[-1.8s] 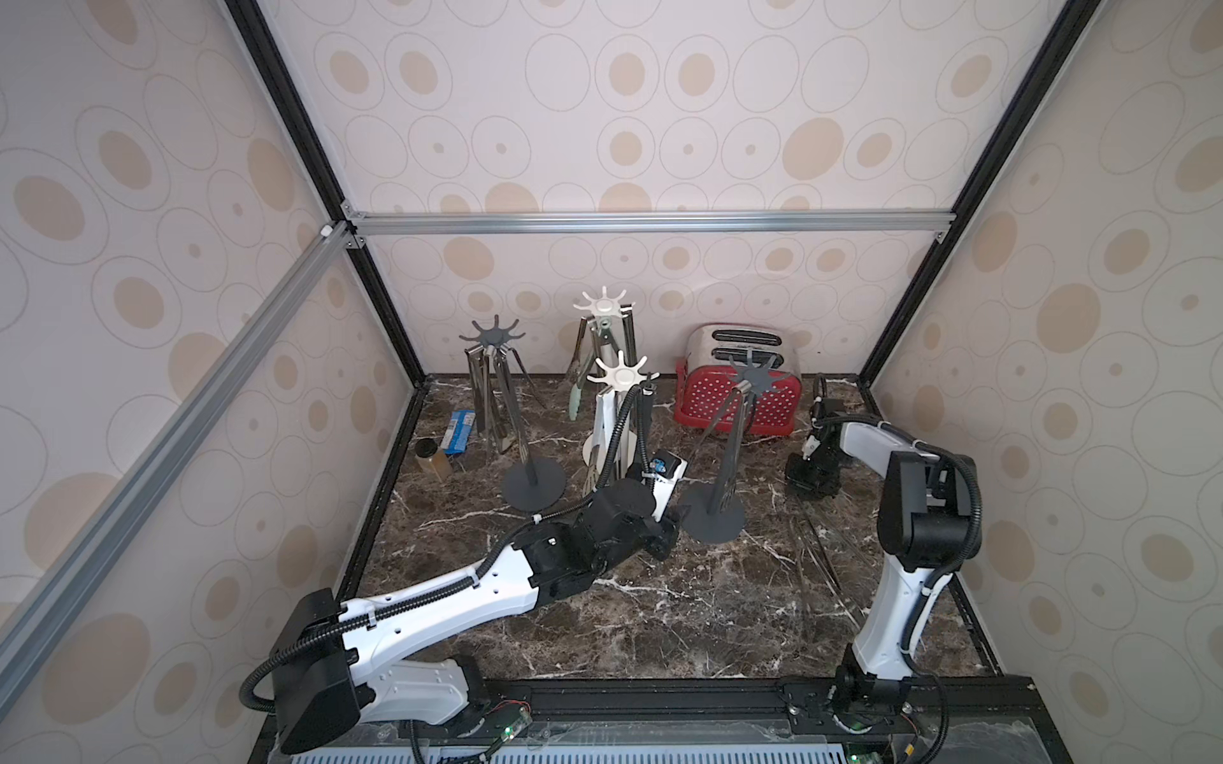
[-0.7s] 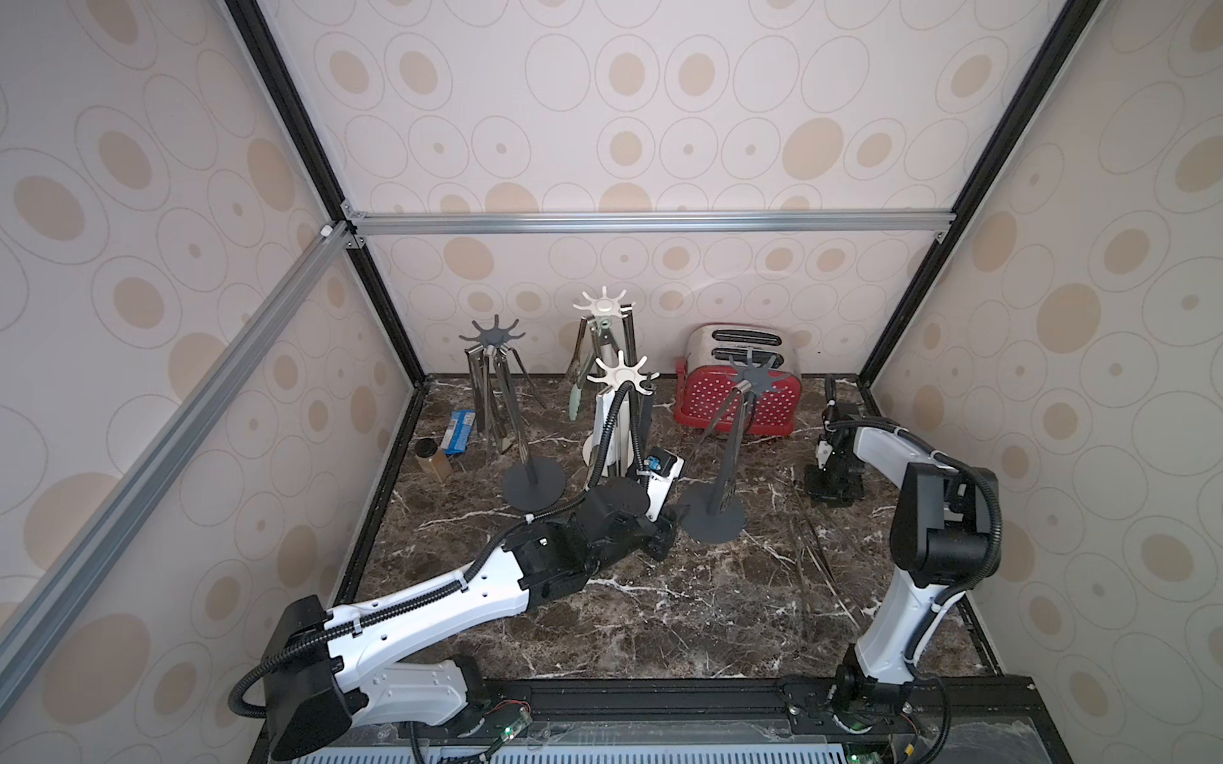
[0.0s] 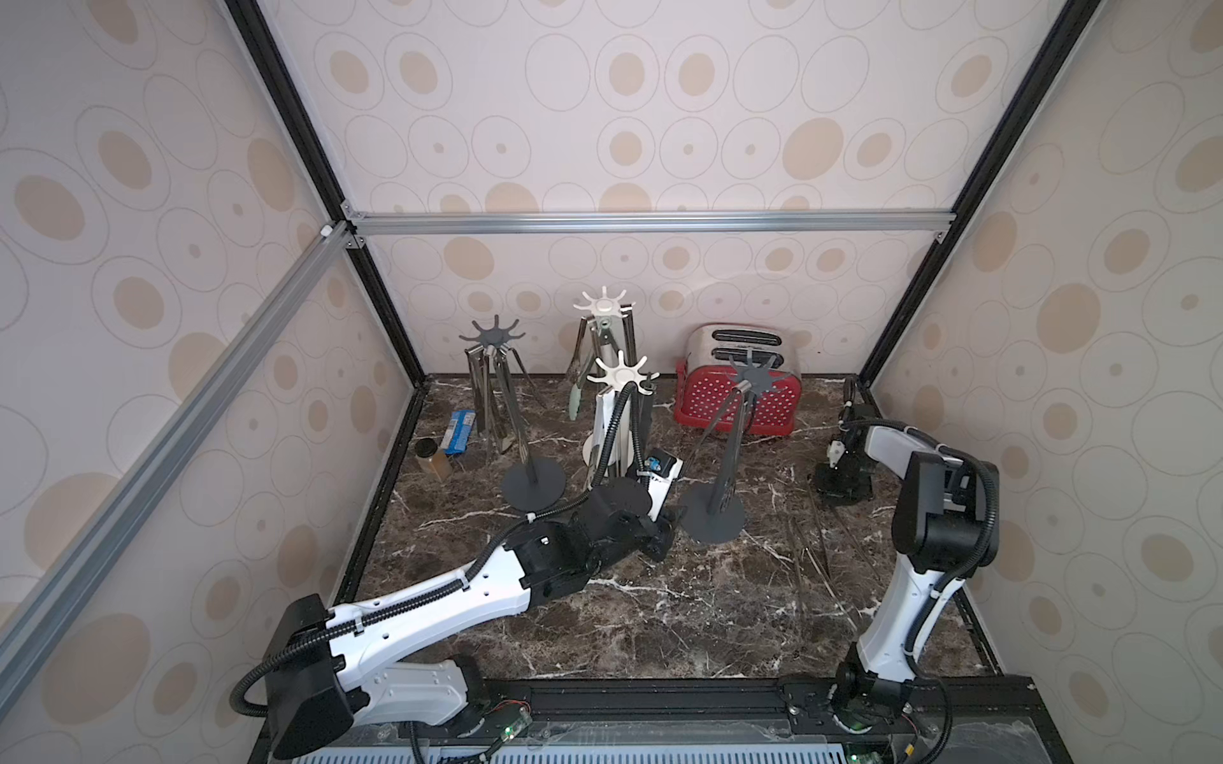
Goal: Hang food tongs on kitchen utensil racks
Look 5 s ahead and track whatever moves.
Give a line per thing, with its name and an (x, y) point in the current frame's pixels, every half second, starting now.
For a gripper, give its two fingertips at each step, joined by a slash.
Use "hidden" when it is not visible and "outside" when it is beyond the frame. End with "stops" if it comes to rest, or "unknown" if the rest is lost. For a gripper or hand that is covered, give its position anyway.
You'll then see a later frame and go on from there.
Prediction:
slim steel tongs: (820, 533) (835, 508) (839, 459) (835, 422) (801, 433) (793, 441) (782, 455) (774, 458) (767, 448) (761, 439) (762, 437)
robot's left gripper: (670, 499)/(686, 508) (674, 496)/(691, 505) (674, 495)/(691, 504) (667, 495)/(684, 503) (668, 496)/(685, 504) (668, 497)/(685, 505) (670, 497)/(686, 505) (671, 497)/(687, 504) (671, 496)/(688, 504) (679, 500)/(697, 509) (716, 517)/(735, 529)
robot's right gripper: (823, 503)/(830, 504) (836, 487)/(837, 487) (845, 463)/(845, 463) (853, 387)/(853, 387) (804, 398)/(804, 398) (794, 402)/(794, 402) (785, 411)/(785, 411) (777, 424)/(777, 424) (776, 424)/(777, 423) (773, 435)/(782, 429) (796, 451)/(819, 443)

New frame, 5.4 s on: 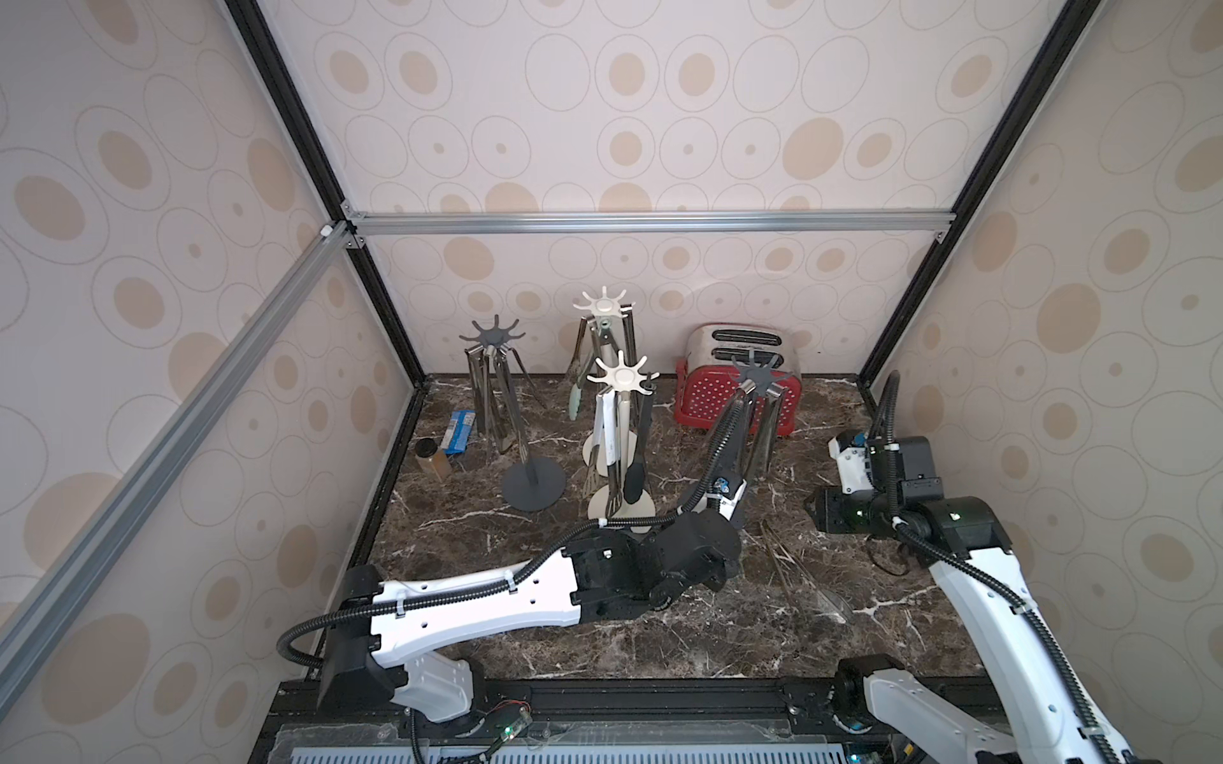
wide-tipped steel tongs: (799, 579) (799, 579) (799, 577) (800, 574) (807, 570) (817, 561) (821, 551) (819, 536) (821, 496) (839, 465) (846, 469)
robot's left gripper: (718, 522)/(738, 533) (667, 516)/(690, 527) (648, 519)/(672, 531) (633, 519)/(658, 529) (624, 517)/(650, 527) (624, 516)/(650, 527) (626, 517)/(651, 527) (626, 519)/(652, 529) (619, 511)/(645, 520) stops
robot's right gripper: (806, 502)/(829, 503) (790, 564)/(813, 569) (789, 555)/(814, 560) (783, 546)/(803, 551) (801, 542)/(806, 544) (817, 530)/(819, 531) (812, 543)/(820, 547) (815, 544)/(816, 544) (829, 503)/(830, 503) (851, 476)/(851, 476) (858, 464)/(859, 464)

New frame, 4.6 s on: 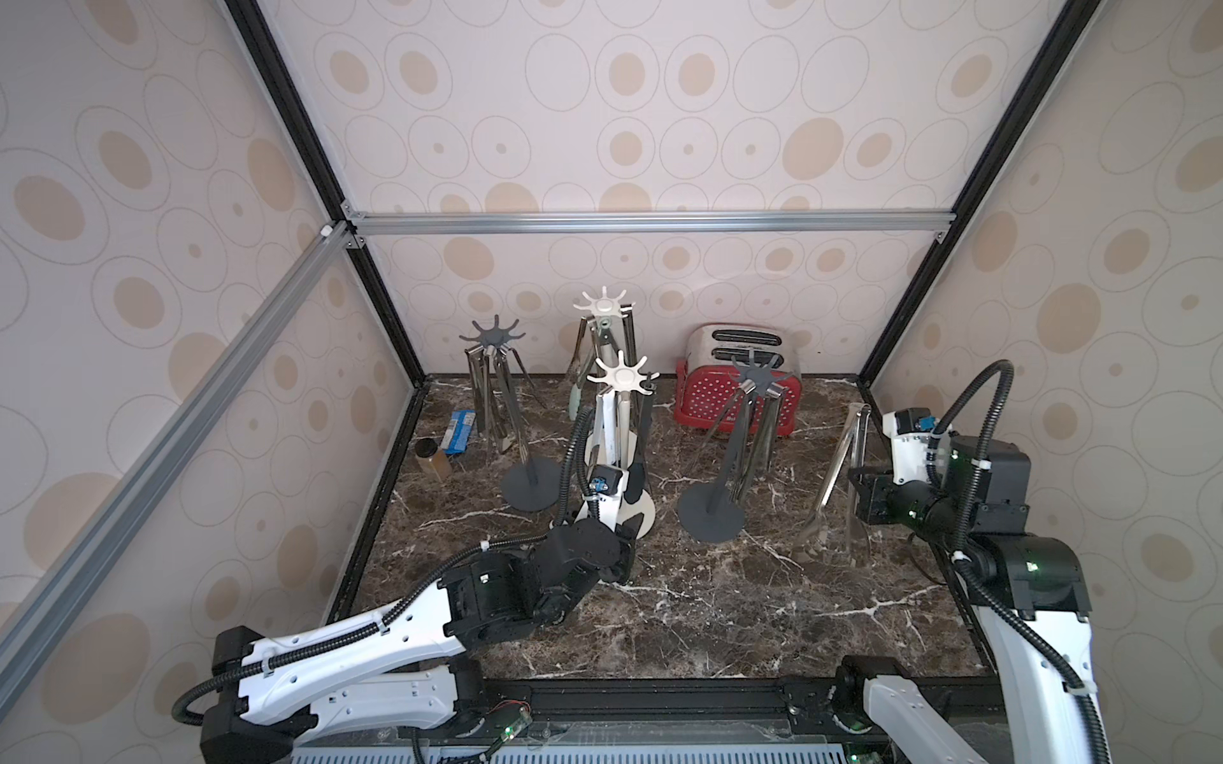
wide-tipped steel tongs: (843, 458) (847, 472) (814, 464) (804, 464) (789, 458) (785, 456) (781, 457) (774, 457) (768, 457) (763, 458) (757, 456)
robot's right gripper: (852, 471)/(853, 471) (854, 462)/(855, 462) (814, 452)/(815, 451) (806, 452)/(807, 452) (795, 446)/(796, 445) (793, 442)/(793, 441) (788, 443)/(788, 443) (781, 448)/(781, 448) (777, 452)/(778, 451) stops

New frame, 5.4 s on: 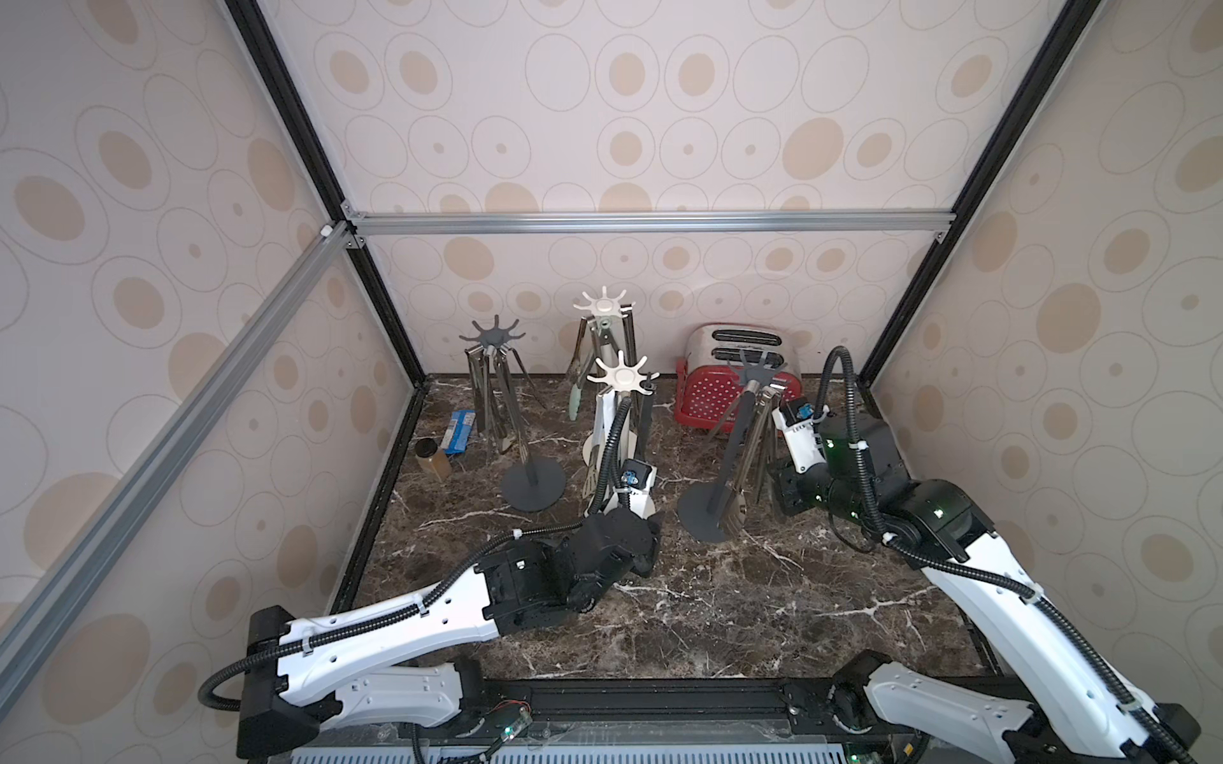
robot's left gripper: (641, 506)/(664, 514) (641, 506)/(664, 514) (610, 489)/(636, 497) (479, 417)/(511, 414) (359, 433)/(415, 420) (371, 496)/(423, 470) (401, 517)/(448, 491) (428, 500)/(473, 481) (453, 485)/(497, 477) stops
robot's right gripper: (769, 466)/(774, 464) (767, 479)/(777, 475) (781, 482)/(814, 470) (862, 459)/(901, 463) (875, 450)/(906, 463) (860, 478)/(889, 491) (855, 479)/(885, 490) (834, 487)/(861, 496) (774, 494)/(801, 493) (773, 474)/(817, 474) (772, 477)/(817, 477)

